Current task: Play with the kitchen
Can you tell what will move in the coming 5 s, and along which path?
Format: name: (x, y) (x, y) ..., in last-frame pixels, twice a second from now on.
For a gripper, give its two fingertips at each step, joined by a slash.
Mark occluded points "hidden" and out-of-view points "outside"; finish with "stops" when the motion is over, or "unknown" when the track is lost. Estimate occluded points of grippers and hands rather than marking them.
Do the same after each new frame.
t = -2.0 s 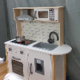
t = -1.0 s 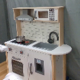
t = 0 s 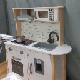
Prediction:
gripper: (8, 36)/(13, 37) (11, 32)/(16, 32) (15, 28)/(20, 29) (19, 27)/(25, 27) (24, 25)/(29, 26) (26, 24)/(31, 24) (28, 21)/(34, 22) (30, 19)/(36, 20) (31, 18)/(37, 18) (32, 17)/(38, 17) (30, 14)/(36, 14)

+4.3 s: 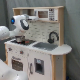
gripper: (32, 17)/(37, 18) (31, 15)/(37, 16) (29, 14)/(35, 14) (26, 16)/(32, 17) (23, 19)/(29, 19) (20, 22)/(26, 23) (18, 26)/(23, 27) (15, 29)/(21, 31) (14, 33)/(19, 35) (13, 37)/(18, 39) (12, 41)/(18, 44)

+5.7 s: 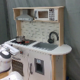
gripper: (13, 45)/(18, 48) (14, 49)/(20, 52) (16, 53)/(21, 57) (18, 54)/(23, 58) (19, 52)/(24, 56) (19, 50)/(24, 55) (20, 50)/(25, 54) (14, 52)/(19, 57) (11, 54)/(16, 59) (11, 53)/(15, 59) (11, 54)/(15, 61)

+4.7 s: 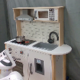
gripper: (11, 53)/(15, 59) (11, 55)/(15, 62) (12, 58)/(14, 65) (14, 59)/(15, 66) (16, 57)/(17, 64) (20, 56)/(20, 63) (15, 55)/(15, 61) (14, 55)/(14, 62) (12, 54)/(13, 61) (9, 53)/(12, 60) (7, 52)/(10, 59)

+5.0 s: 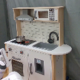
gripper: (7, 52)/(10, 59) (6, 51)/(9, 58) (4, 51)/(9, 56) (4, 50)/(9, 55) (5, 50)/(10, 54) (6, 49)/(12, 52) (7, 49)/(13, 51) (7, 50)/(12, 50) (7, 49)/(13, 50) (7, 49)/(12, 51) (4, 51)/(10, 53)

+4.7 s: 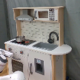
gripper: (6, 50)/(11, 52) (3, 51)/(9, 53) (4, 47)/(9, 50) (5, 41)/(11, 45) (7, 37)/(12, 41) (9, 34)/(13, 39) (10, 32)/(13, 37) (11, 31)/(13, 37) (12, 30)/(13, 37) (12, 30)/(13, 36) (13, 29)/(13, 35)

